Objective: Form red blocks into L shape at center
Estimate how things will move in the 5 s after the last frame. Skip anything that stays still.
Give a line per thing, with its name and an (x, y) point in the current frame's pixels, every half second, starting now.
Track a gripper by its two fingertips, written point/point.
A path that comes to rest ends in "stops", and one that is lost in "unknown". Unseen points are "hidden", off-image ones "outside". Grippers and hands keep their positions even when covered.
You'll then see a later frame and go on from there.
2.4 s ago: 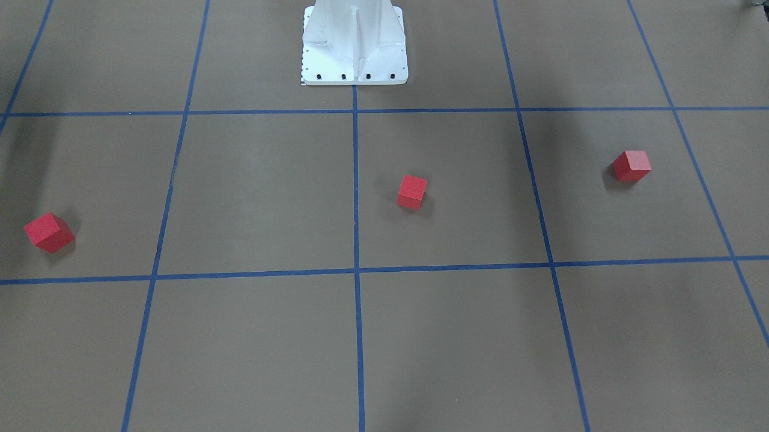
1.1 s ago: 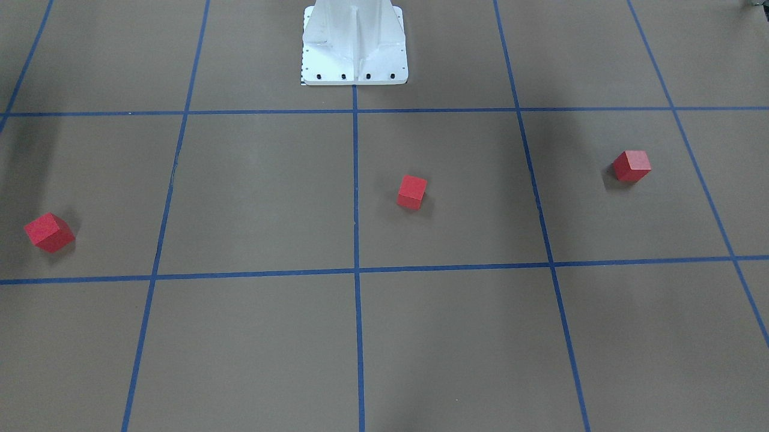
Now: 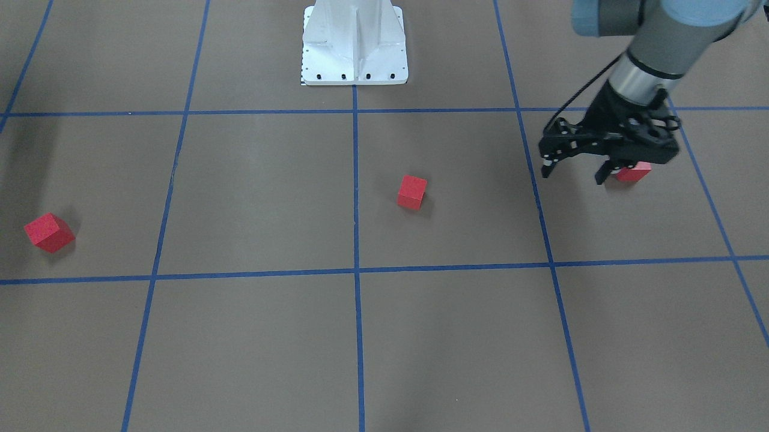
red block: (412, 192) (412, 192) (412, 192) (412, 192) (412, 192) (412, 192) (409, 191) (396, 185) (381, 193) (365, 206) (357, 214)
robot's left gripper: (566, 180)/(517, 174) (482, 175)/(438, 168) (448, 184)/(405, 177) (439, 188)/(398, 181) (436, 191)/(395, 185) (431, 198)/(392, 191) (425, 199)/(396, 194) (405, 191)/(382, 188) (377, 201)/(353, 200) (369, 213)/(345, 212) (370, 218)/(346, 217)

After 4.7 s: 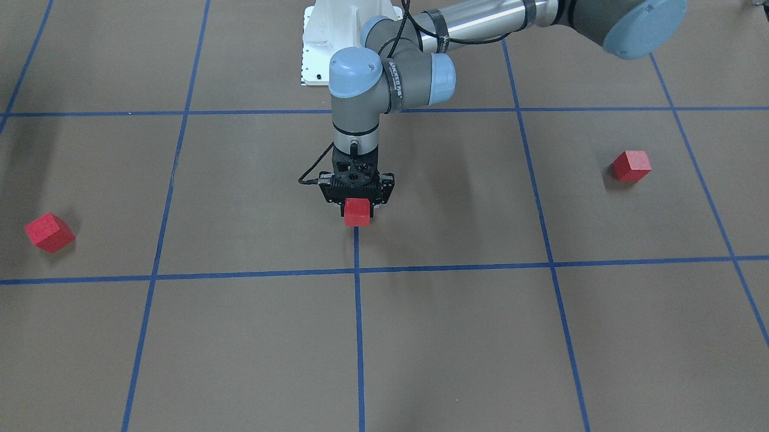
red block: (49, 233) (49, 233) (49, 233) (49, 233) (49, 233) (49, 233) (49, 233) (49, 233) (49, 233) (64, 241) (80, 249)
robot's left gripper: (370, 216)/(346, 215) (370, 220)/(346, 219) (376, 221)/(343, 221) (381, 219)/(336, 217) (439, 208)/(387, 208) (558, 221)/(503, 220) (640, 226)/(583, 221) (648, 226)/(591, 221) (649, 226)/(592, 221) stops
robot's right gripper: outside outside outside outside outside outside (30, 199)/outside (51, 211)/(7, 238) (64, 214)/(23, 240) (66, 218)/(33, 240) (79, 236)/(53, 251)

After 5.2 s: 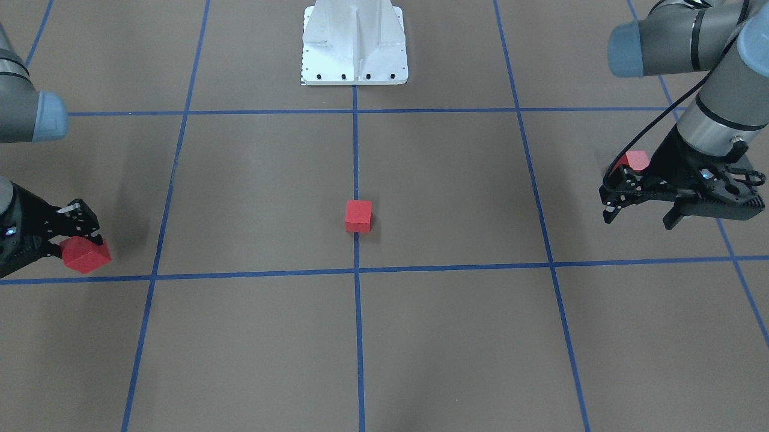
red block: (85, 252) (184, 215) (283, 177) (342, 165) (359, 179) (359, 186) (357, 191) (358, 194) stops
robot's left gripper: (663, 225)/(607, 219) (692, 229)/(636, 222) (722, 232)/(666, 225) (731, 230)/(675, 222) (732, 231)/(676, 223) (732, 232)/(677, 224) (733, 232)/(678, 225) (734, 232)/(679, 225) (734, 232)/(679, 225) (734, 232)/(680, 225) (739, 228)/(686, 222)
robot's right gripper: (98, 241)/(71, 256) (189, 203)/(159, 214) (308, 162)/(281, 167) (365, 158)/(340, 160) (373, 176)/(348, 177) (370, 183)/(346, 184) (368, 190)/(344, 191) (370, 194)/(346, 195) (369, 195)/(345, 196) (376, 194)/(335, 196) (373, 203)/(330, 205)

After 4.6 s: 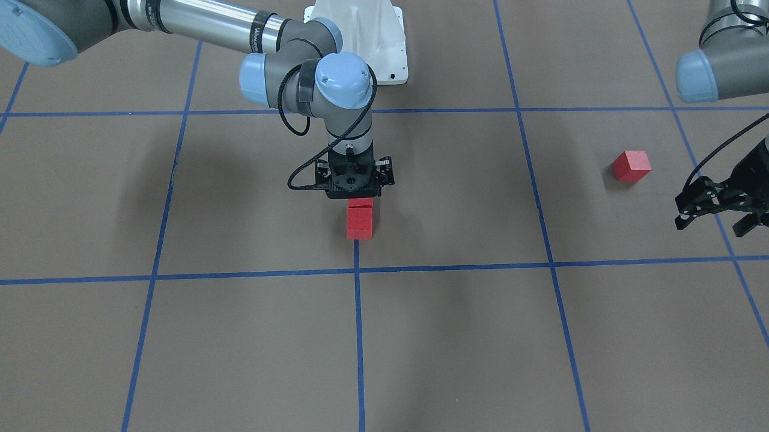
red block: (631, 167) (631, 167) (631, 167) (631, 167) (631, 167) (631, 167) (631, 167) (630, 167) (621, 170) (575, 187) (528, 203)
robot's left gripper: (735, 233)/(680, 225) (739, 225)/(688, 219) (717, 208)/(675, 207) (683, 191)/(644, 192) (670, 174)/(632, 176) (659, 169)/(622, 170) (652, 167)/(617, 168) (650, 169)/(617, 169) (640, 171)/(619, 171) (621, 187)/(598, 191) (539, 201)/(521, 215)
robot's right gripper: (376, 195)/(335, 197) (368, 207)/(324, 208) (299, 231)/(251, 234) (207, 247)/(155, 255) (179, 244)/(126, 254) (176, 244)/(123, 253) (176, 244)/(123, 254) (176, 244)/(123, 254) (175, 244)/(123, 254) (173, 243)/(120, 252) (154, 243)/(101, 254)

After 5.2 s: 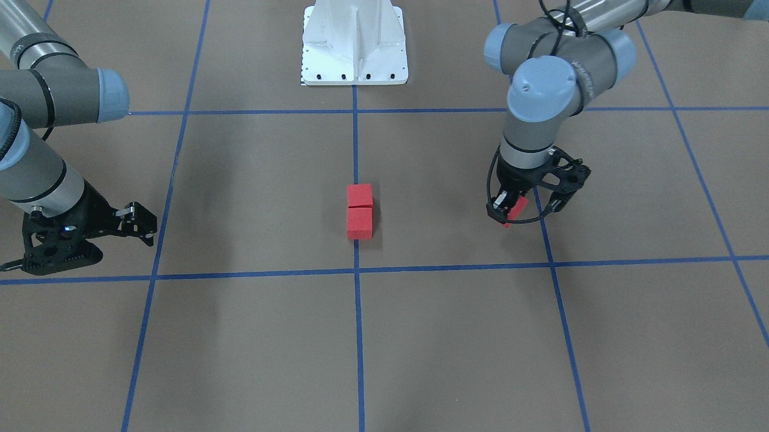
red block: (513, 209) (478, 216) (442, 223) (419, 225) (410, 222) (402, 222) (394, 222) stops
robot's left gripper: (513, 205)/(499, 222) (462, 229)/(456, 251) (438, 229)/(435, 252) (420, 214)/(418, 236) (410, 214)/(408, 237) (403, 215)/(400, 238) (398, 213)/(395, 235) (396, 212)/(394, 235) stops

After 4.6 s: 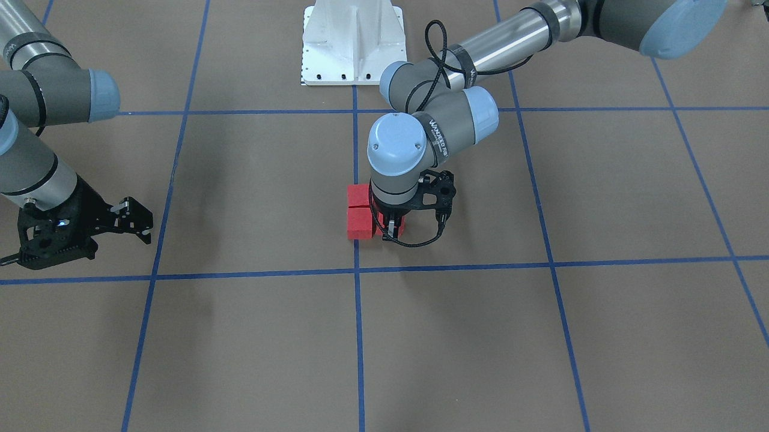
robot's left gripper: (395, 212)/(392, 234) (391, 212)/(389, 234) (393, 203)/(388, 240) (398, 203)/(393, 242) (456, 194)/(444, 233) (571, 185)/(540, 211) (678, 171)/(632, 183) outside/(739, 162) outside outside outside
robot's right gripper: (148, 241)/(96, 255) (148, 241)/(96, 255) (148, 241)/(96, 255) (147, 240)/(95, 255) (102, 243)/(48, 256) outside outside outside outside outside outside

